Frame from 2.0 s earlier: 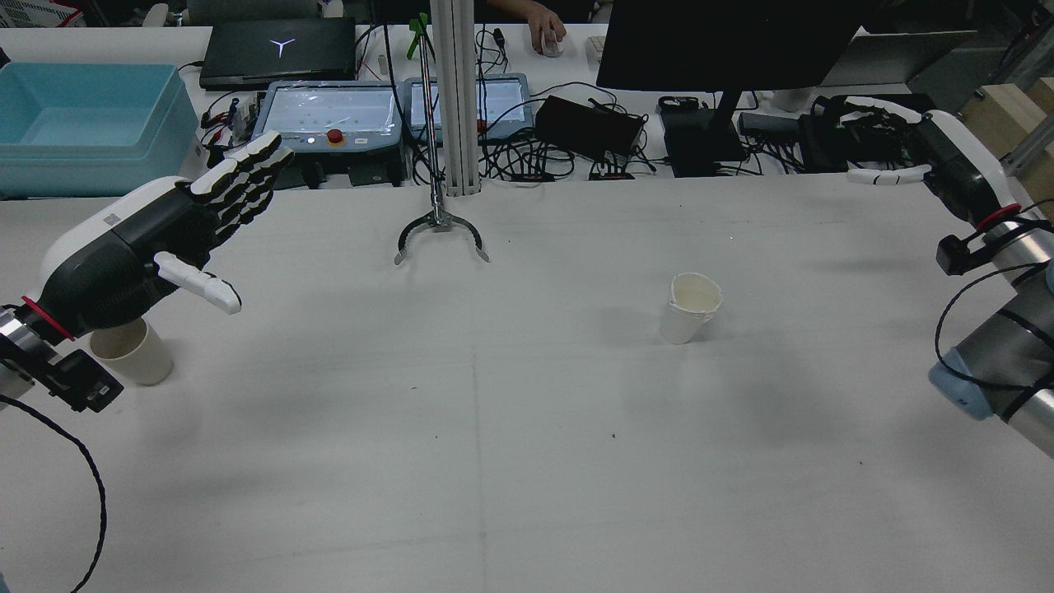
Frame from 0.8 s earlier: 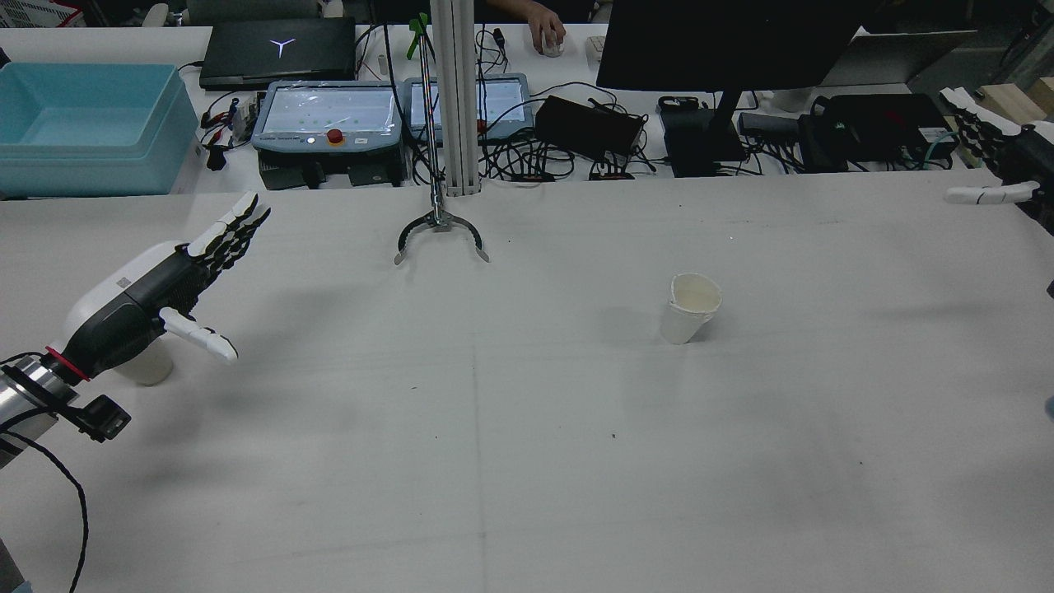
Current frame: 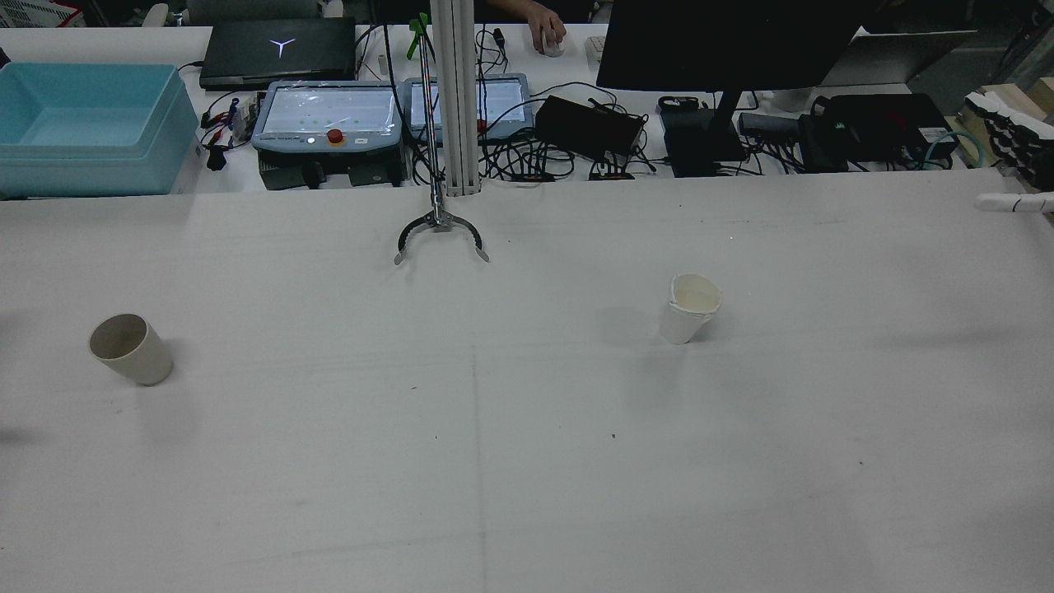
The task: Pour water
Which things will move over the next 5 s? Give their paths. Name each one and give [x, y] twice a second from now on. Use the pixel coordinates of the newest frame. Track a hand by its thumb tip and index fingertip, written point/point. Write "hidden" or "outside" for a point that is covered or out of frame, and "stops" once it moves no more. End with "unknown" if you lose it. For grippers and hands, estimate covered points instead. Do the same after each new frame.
beige paper cup: [132, 349] [132, 349] [132, 349] [132, 349] [132, 349] [125, 346] [112, 341] [100, 336] [71, 328] [56, 323] [50, 320]
left robot hand: outside outside [67, 415]/[70, 271] [95, 413]/[102, 276] [124, 411]/[133, 281] [135, 399]/[147, 282] [132, 381]/[147, 280] [129, 362]/[148, 277] [109, 350]/[122, 273] [97, 345]/[102, 269] [94, 351]/[96, 264]
right robot hand: [980, 201]/[970, 96] [987, 201]/[979, 98] [994, 202]/[987, 102] [1001, 195]/[994, 97] [1008, 188]/[1000, 93] [1011, 190]/[1003, 97] [1010, 198]/[1004, 108] [1010, 207]/[1004, 119] [1008, 215]/[1004, 130] stops

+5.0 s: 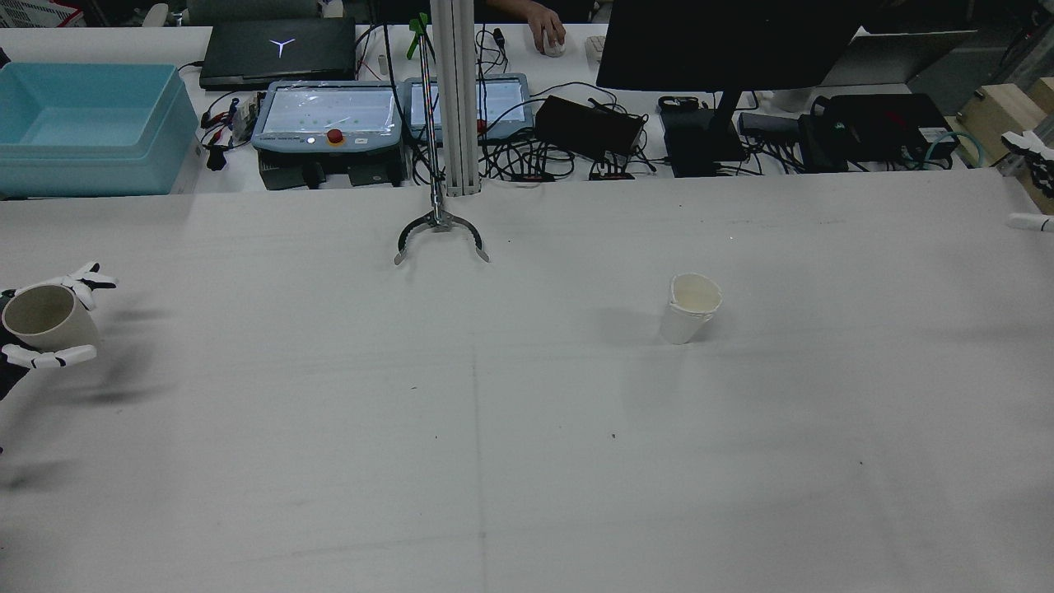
beige paper cup: [49, 320] [47, 314] [45, 313] [42, 310] [40, 307] [28, 302] [21, 304] [18, 305] [26, 303] [50, 295] [74, 288]
white paper cup: [692, 308] [692, 308] [692, 308] [692, 308] [692, 308] [692, 308] [692, 308] [692, 308] [693, 302] [696, 290] [700, 277]
left robot hand: [94, 351]/[95, 264] [91, 340]/[93, 264] [89, 336]/[91, 264] [86, 332]/[88, 261] [83, 327]/[86, 258] [67, 320]/[69, 250] [61, 320]/[61, 250] [59, 321]/[59, 251] [67, 320]/[67, 250] [90, 315]/[92, 245] [113, 310]/[116, 239]
right robot hand: [1011, 219]/[1005, 135] [1006, 216]/[1002, 134] [1006, 220]/[998, 138] [918, 241]/[920, 160] [821, 263]/[834, 183] [744, 305]/[754, 228] [712, 327]/[726, 250] [686, 331]/[698, 257] [668, 329]/[678, 257] [668, 319]/[676, 243] [667, 308]/[674, 228]

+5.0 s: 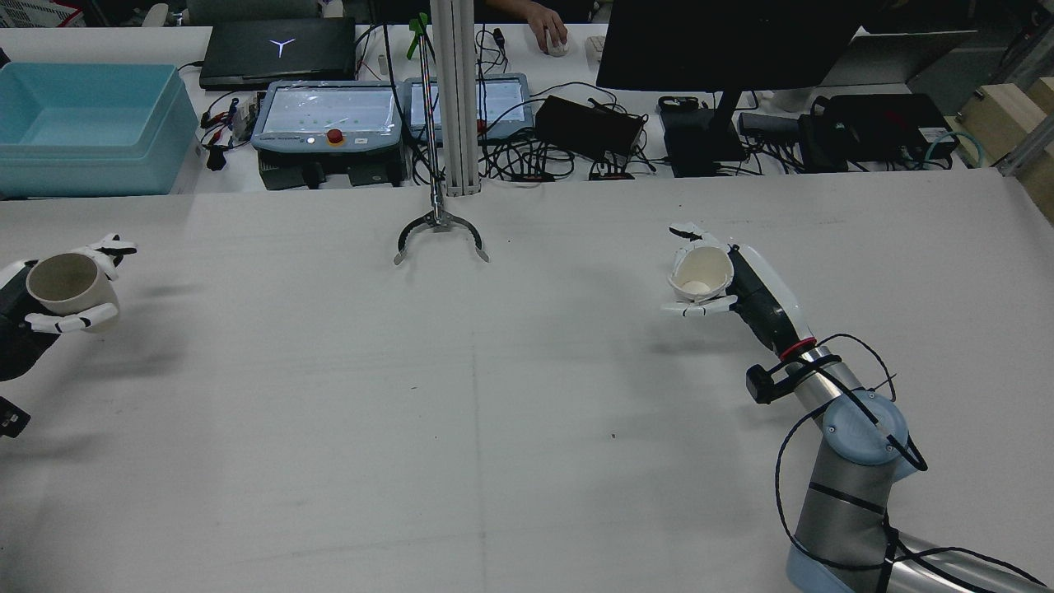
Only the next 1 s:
beige paper cup: [74, 288] [304, 280] [466, 326]
white paper cup: [700, 277] [734, 243] [742, 228]
left robot hand: [114, 310]/[117, 239] [335, 313]/[343, 235] [492, 366]/[500, 278]
right robot hand: [667, 308]/[674, 227] [692, 278]/[706, 192] [698, 268]/[713, 176]

